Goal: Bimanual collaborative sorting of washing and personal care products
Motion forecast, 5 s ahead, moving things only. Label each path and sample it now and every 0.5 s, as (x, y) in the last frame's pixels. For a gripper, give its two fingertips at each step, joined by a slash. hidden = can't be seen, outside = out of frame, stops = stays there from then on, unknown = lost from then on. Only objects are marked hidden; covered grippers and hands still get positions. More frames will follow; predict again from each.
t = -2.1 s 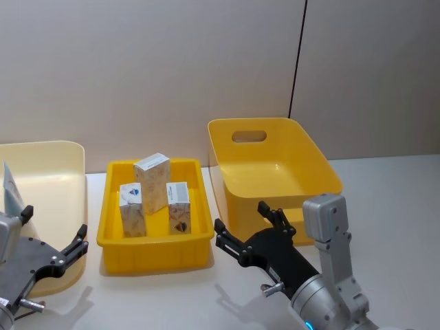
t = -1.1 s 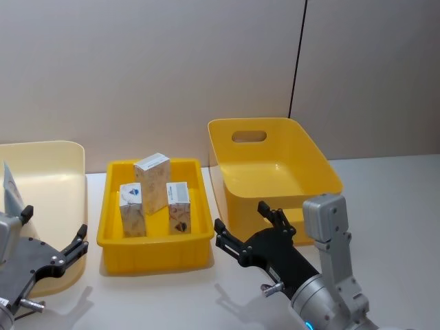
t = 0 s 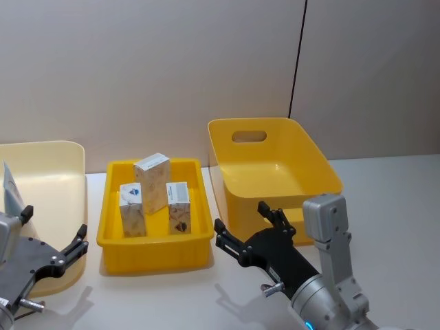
blue and white cleanser tube: (19, 217) (19, 217) (19, 217) (19, 217) (19, 217) (19, 217) (21, 216) (26, 216) (33, 214) (37, 209) (30, 181)
robot's left gripper: (27, 205)/(80, 224) (5, 209)/(59, 227) outside/(53, 220) outside/(54, 196) outside/(47, 197) outside/(44, 196) outside/(45, 194) (3, 195)/(43, 196) (16, 197)/(32, 197) (18, 195)/(29, 195) (6, 165)/(15, 166)

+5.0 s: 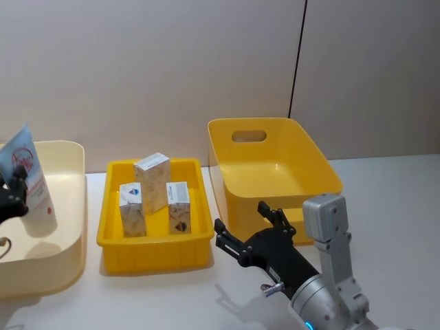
blue and white cleanser tube: (30, 181) (29, 159) (45, 164) (62, 176) (74, 182) (86, 188) (91, 191) stops
robot's left gripper: (6, 165)/(15, 166) outside/(5, 138) (17, 143)/(24, 145) (43, 159)/(50, 162) (61, 165)/(67, 168) (69, 169)/(75, 172) (71, 170)/(77, 174) stops
robot's right gripper: (217, 224)/(259, 206) (217, 224)/(259, 206) (217, 224)/(259, 206) (217, 224)/(259, 206) (217, 224)/(259, 206) (212, 222)/(254, 203) (188, 205)/(229, 185) (162, 210)/(202, 185) (138, 217)/(179, 187) (107, 219)/(148, 185) (83, 224)/(125, 187)

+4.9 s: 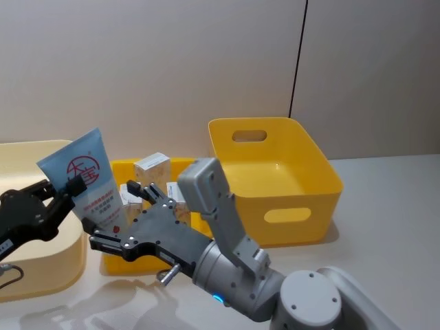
blue and white cleanser tube: (93, 192) (90, 193) (88, 194) (87, 195) (107, 188) (166, 156) (225, 124) (274, 100) (282, 110) (289, 119) (288, 130)
robot's left gripper: (72, 171)/(78, 174) (72, 171)/(78, 174) (72, 170)/(80, 174) (66, 164)/(91, 178) (60, 161)/(95, 182) stops
robot's right gripper: (86, 223)/(128, 186) (80, 220)/(112, 191) (79, 219)/(106, 194) (80, 217)/(103, 196) (101, 208)/(121, 191) (159, 177)/(176, 166) (223, 127)/(242, 119) (268, 110)/(287, 104) (283, 121)/(302, 116) (281, 131)/(299, 127) (278, 145)/(295, 141)

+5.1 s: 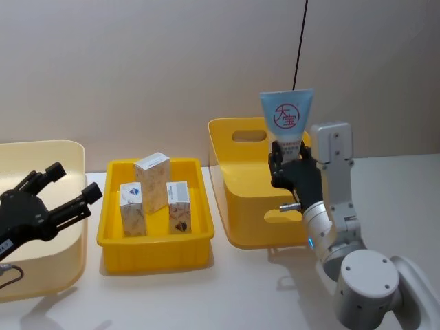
blue and white cleanser tube: (287, 132) (288, 180) (286, 184) (285, 184) (286, 184) (286, 184) (285, 184) (284, 184) stops
robot's left gripper: (60, 161)/(95, 182) (60, 161)/(95, 182) (60, 161)/(95, 182) (60, 161)/(95, 182) (60, 161)/(95, 182) (60, 171)/(98, 191) (53, 189)/(97, 208) (40, 200)/(89, 219) (29, 205)/(81, 224) stops
robot's right gripper: (277, 146)/(296, 142) (266, 152)/(305, 144) (263, 154)/(308, 145) (263, 149)/(309, 141) (254, 139)/(301, 131) (235, 174)/(280, 161) (217, 223)/(259, 205) (217, 224)/(259, 206) (206, 230)/(247, 209) (185, 226)/(225, 205) (162, 223)/(203, 202)

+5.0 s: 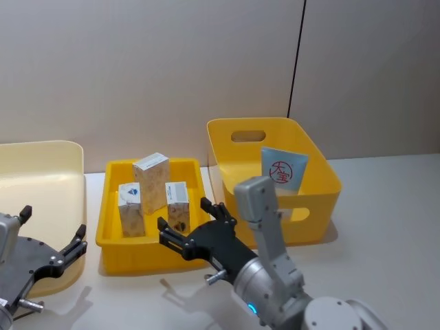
small patterned soap box: (178, 208) (178, 208) (178, 208) (178, 208) (178, 208) (178, 207) (178, 197) (176, 164) (217, 121) (233, 132) (249, 142)
robot's right gripper: (162, 223)/(203, 202) (154, 217)/(196, 200) (149, 213)/(192, 199) (155, 210)/(198, 198) (157, 206)/(199, 195) (165, 202)/(191, 196) (167, 194)/(186, 190) (166, 156)/(186, 151) (206, 110)/(227, 108) (249, 109)/(271, 108) (253, 123)/(275, 121)

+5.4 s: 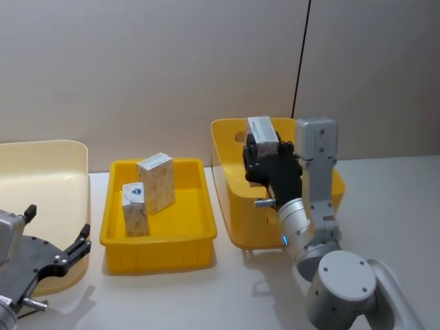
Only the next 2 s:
small patterned soap box: (262, 151) (249, 181) (243, 196) stops
robot's right gripper: (248, 138)/(269, 135) (240, 149)/(274, 144) (235, 153)/(280, 146) (222, 149)/(267, 141) (216, 154)/(261, 144)

